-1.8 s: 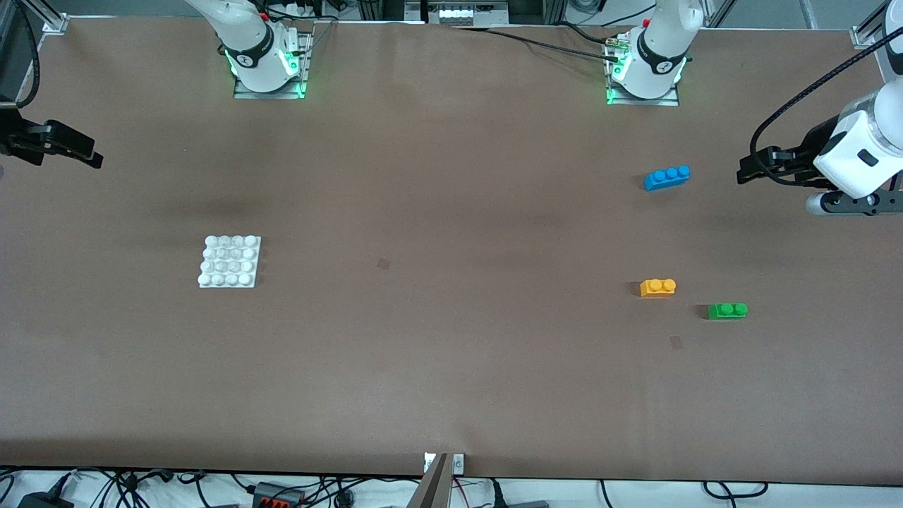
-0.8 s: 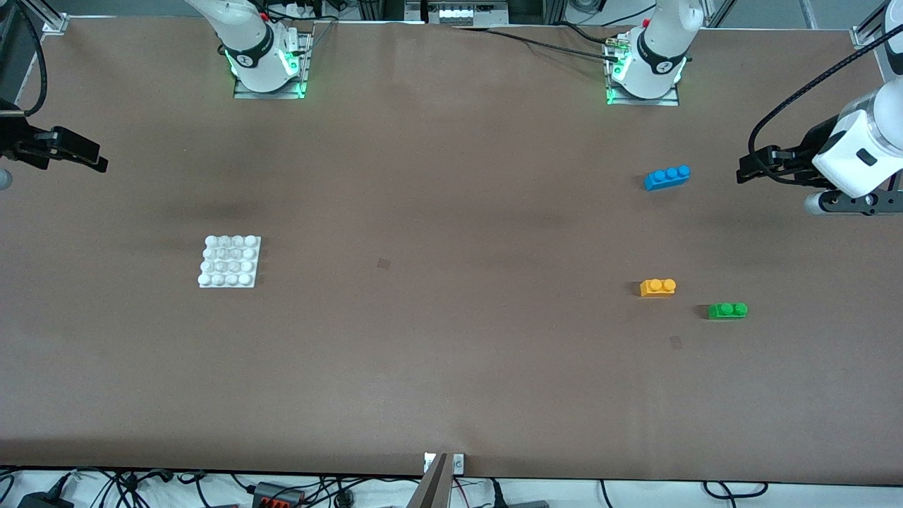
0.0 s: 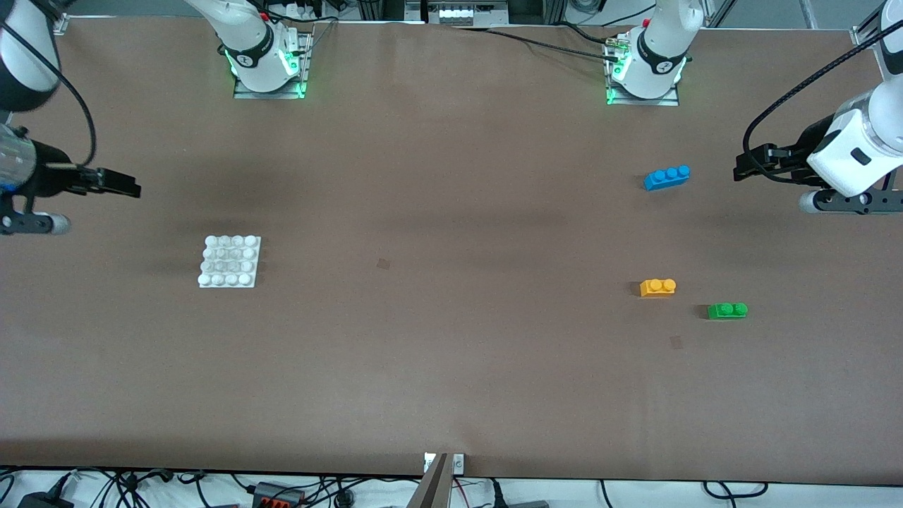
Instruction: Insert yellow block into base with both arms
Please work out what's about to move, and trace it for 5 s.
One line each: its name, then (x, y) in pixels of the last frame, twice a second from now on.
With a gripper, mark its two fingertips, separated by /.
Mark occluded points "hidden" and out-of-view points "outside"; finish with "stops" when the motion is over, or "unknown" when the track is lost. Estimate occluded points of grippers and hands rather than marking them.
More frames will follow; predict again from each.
white studded base: (230, 262) (230, 262) (230, 262) (230, 262) (230, 262) (230, 262) (246, 262) (310, 258) (371, 259) (426, 262) (465, 256)
robot's right gripper: (87, 190)/(136, 192) (155, 233)/(198, 232) (185, 251)/(223, 251) (189, 262)/(222, 263) (196, 265)/(223, 265) (198, 265)/(222, 265) (213, 267)/(237, 266) (276, 259)/(299, 260) (346, 261)/(369, 263) (401, 268)/(424, 268) (438, 262)/(462, 260)

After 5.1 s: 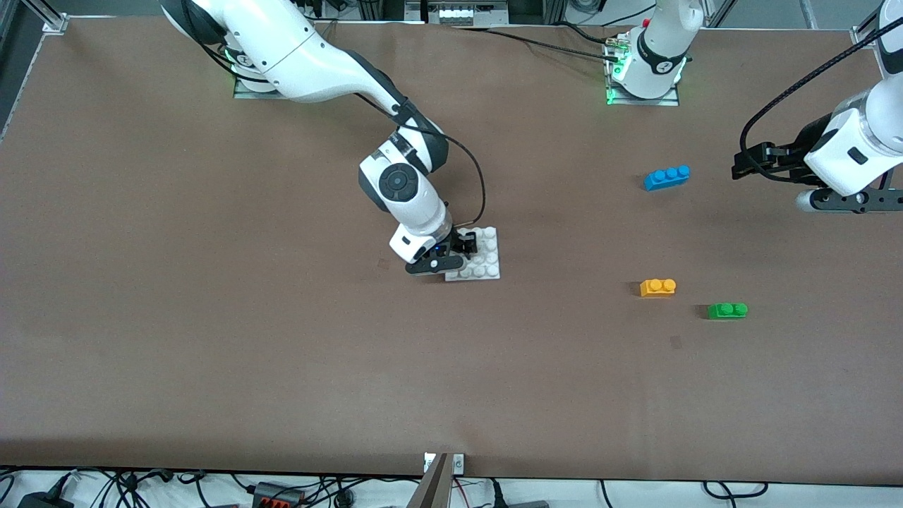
robot's left gripper: (734, 174)/(787, 175) (734, 174)/(787, 175) (735, 174)/(788, 175) (723, 173)/(776, 176) (672, 239)/(717, 242) (651, 252)/(692, 254) (647, 254)/(687, 256) (645, 256)/(685, 259) (648, 270)/(688, 275) (653, 279)/(691, 284) (646, 282)/(684, 283)
robot's right gripper: (445, 259)/(468, 256) (455, 254)/(479, 252) (444, 260)/(473, 258) (328, 240)/(373, 242) (163, 209)/(214, 202) (77, 169)/(130, 164) (67, 172)/(121, 169) (43, 171)/(100, 170) stops

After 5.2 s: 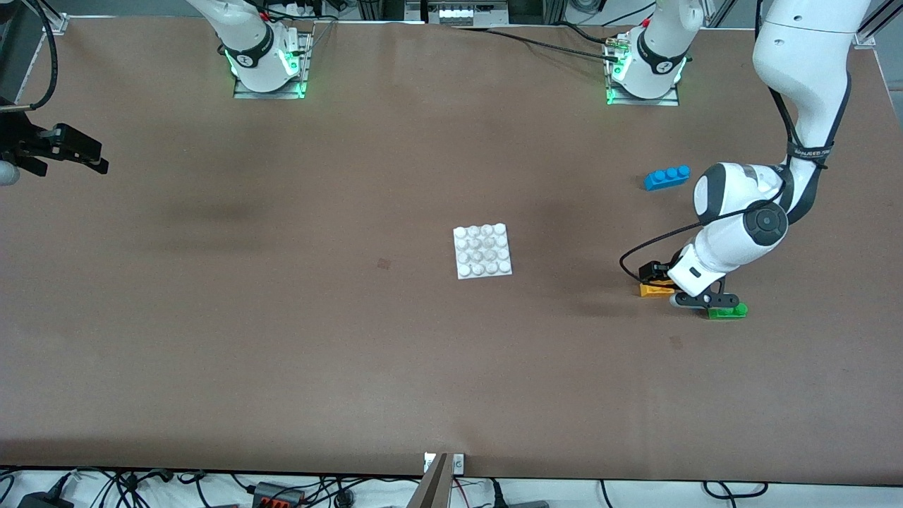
robot's left gripper: (644, 281)/(681, 283) (640, 283)/(677, 284) (639, 285)/(676, 287) (642, 291)/(674, 292) (641, 291)/(673, 292) (643, 292)/(672, 293) (644, 292)/(670, 293) (624, 281)/(652, 284) (544, 233)/(574, 236) (491, 204)/(521, 204) (468, 223)/(497, 218)

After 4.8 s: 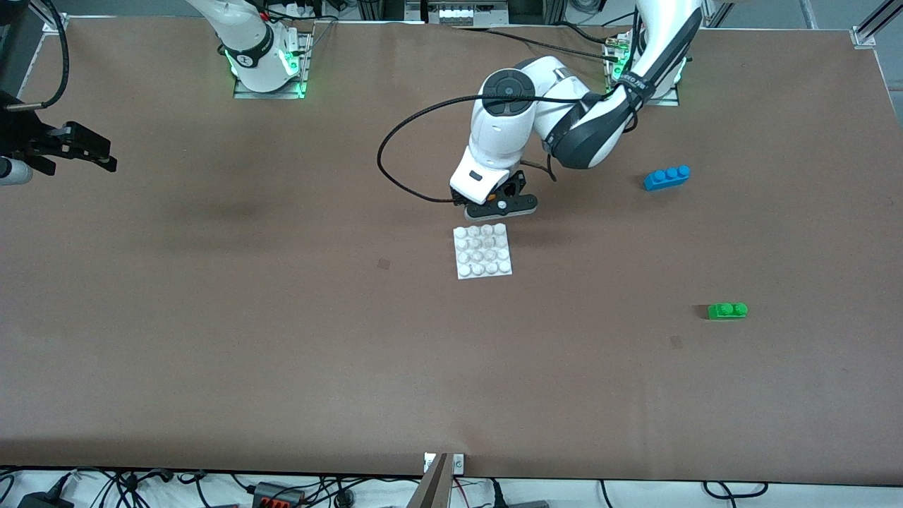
robot's left gripper: (468, 207)/(497, 203) (478, 245)/(506, 240) (476, 251)/(503, 248) (471, 247)/(498, 246) (470, 248)/(496, 247) (465, 245)/(492, 244) (470, 246)/(497, 245) stops

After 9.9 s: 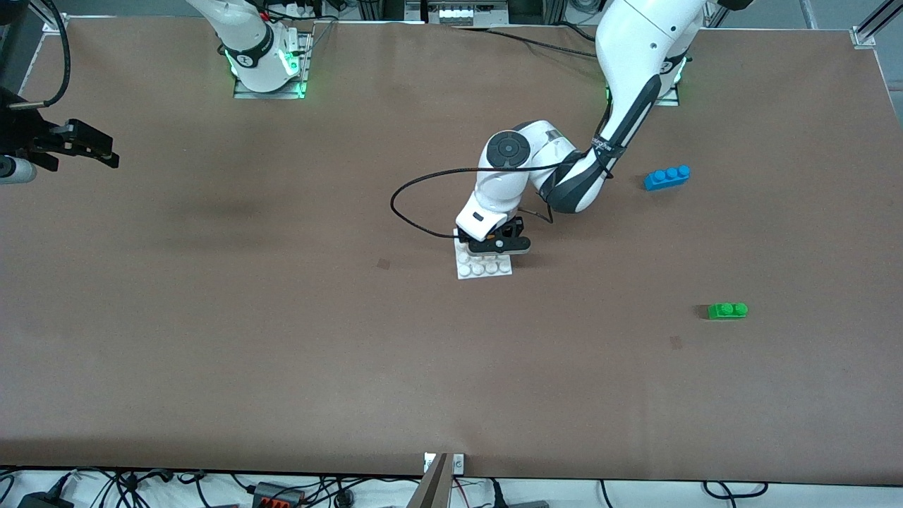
robot's left gripper: (471, 245)/(497, 244) (472, 244)/(500, 242) (469, 245)/(506, 242) (475, 246)/(500, 244) (474, 246)/(500, 244) (473, 246)/(499, 244) (471, 247)/(497, 245) (468, 246)/(494, 245) (468, 247)/(494, 245) (470, 249)/(507, 245) (530, 256)/(571, 248)

